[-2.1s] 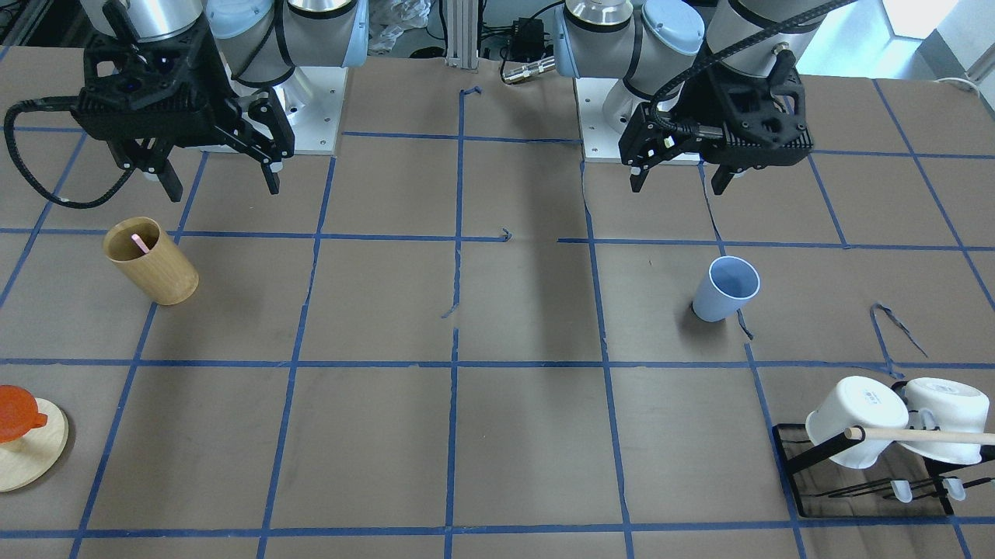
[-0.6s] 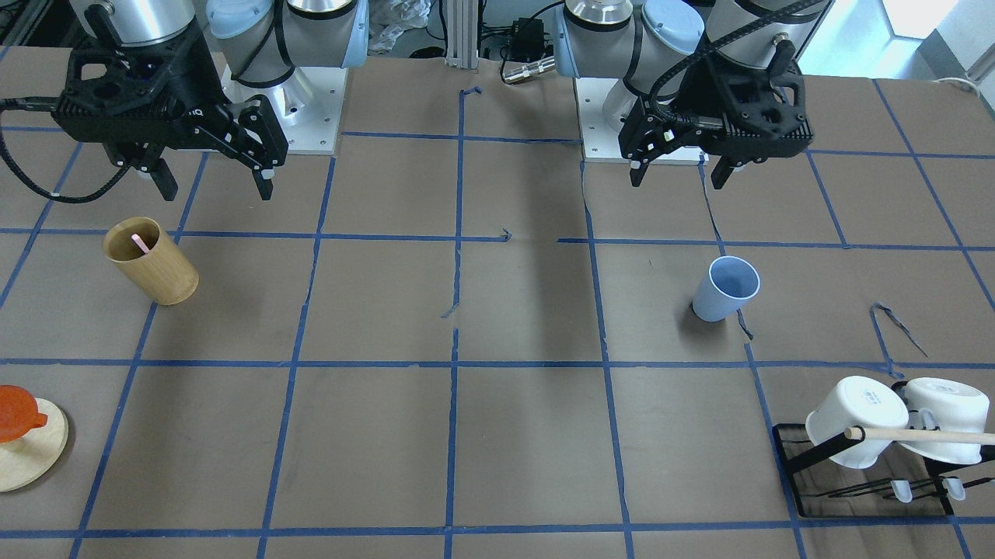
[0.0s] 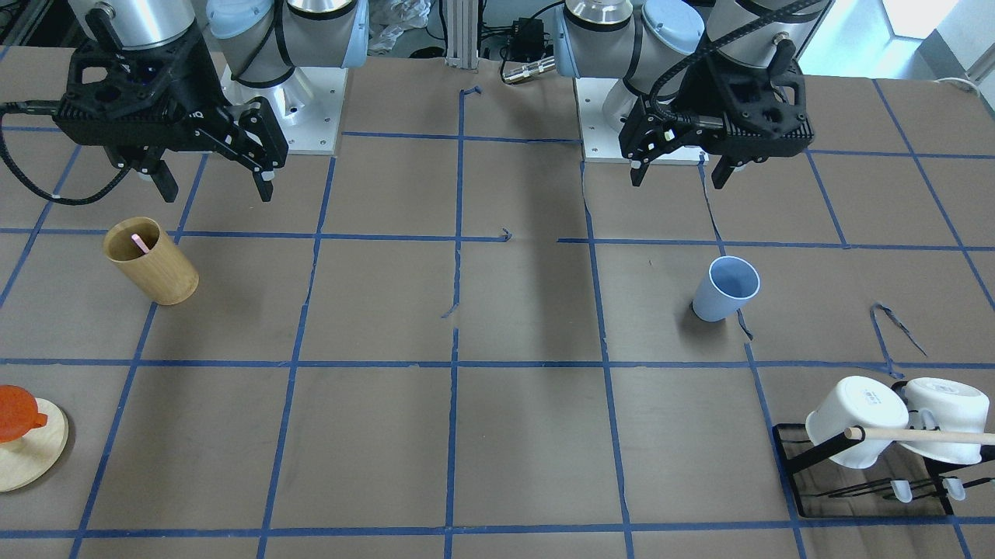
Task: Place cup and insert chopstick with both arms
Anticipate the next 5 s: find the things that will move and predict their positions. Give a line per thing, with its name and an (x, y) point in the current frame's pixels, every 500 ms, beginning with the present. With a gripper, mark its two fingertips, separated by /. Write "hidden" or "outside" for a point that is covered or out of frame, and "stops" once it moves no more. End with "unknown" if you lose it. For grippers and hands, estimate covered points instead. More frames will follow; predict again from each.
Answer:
light blue cup: (724, 289) (724, 289) (724, 289) (724, 289) (724, 289) (727, 290) (729, 291) (732, 292) (660, 320) (571, 354) (485, 387)
robot's left gripper: (711, 184)/(638, 182) (712, 184)/(638, 182) (712, 183)/(638, 182) (719, 197)/(648, 196) (734, 250)/(673, 243) (733, 272)/(679, 264) (722, 277)/(682, 271) (712, 277)/(710, 277) (671, 286)/(669, 286) (556, 293)/(553, 293) (472, 360)/(469, 359)

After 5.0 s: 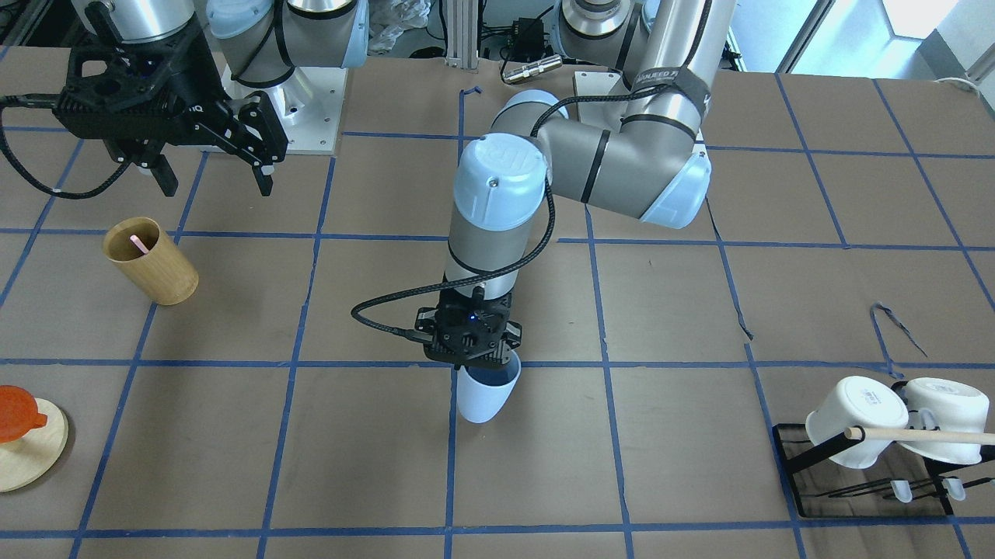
light blue cup: (487, 387) (456, 395) (445, 396) stops
robot's left gripper: (475, 358)/(472, 357) (438, 374)/(433, 373) (457, 384)/(400, 370) (532, 296)/(458, 284) (617, 187)/(544, 184) (689, 198)/(614, 194) (723, 207)/(646, 202) stops
robot's right gripper: (265, 192)/(179, 193) (264, 193)/(178, 193) (263, 191)/(177, 192) (252, 182)/(163, 182) (254, 190)/(165, 192) (265, 196)/(181, 205) (207, 205)/(132, 236) (156, 227)/(96, 266) (165, 220)/(109, 264) (165, 227)/(118, 263) (153, 241)/(132, 257)

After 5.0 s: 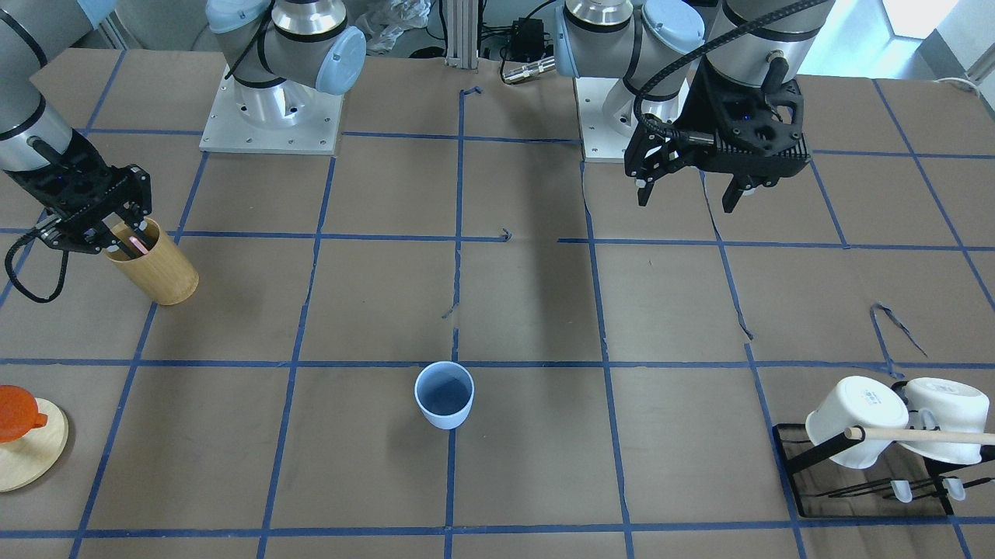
pink chopstick: (154, 259) (144, 259) (125, 228) (105, 192) (248, 264) (396, 339) (436, 357) (448, 369) (445, 377) (439, 406) (436, 415)
robot's right gripper: (153, 241)/(133, 257) (139, 250)/(133, 254) (108, 233)/(101, 237) (138, 187)/(130, 191) (301, 246)/(293, 251) (396, 321)/(388, 326) (450, 346)/(443, 351) (450, 353)/(443, 358) (445, 358)/(438, 362) (446, 355)/(431, 366) (452, 333)/(399, 363)

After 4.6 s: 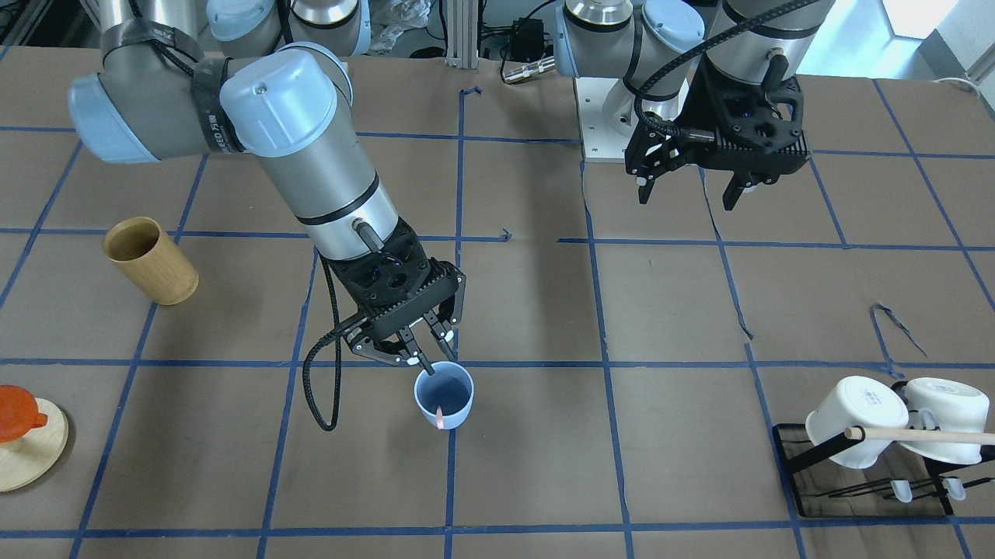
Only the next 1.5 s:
robot's right gripper: (448, 353)/(429, 367) (449, 326)/(389, 359) (309, 266)/(225, 291) (261, 211)/(179, 227)

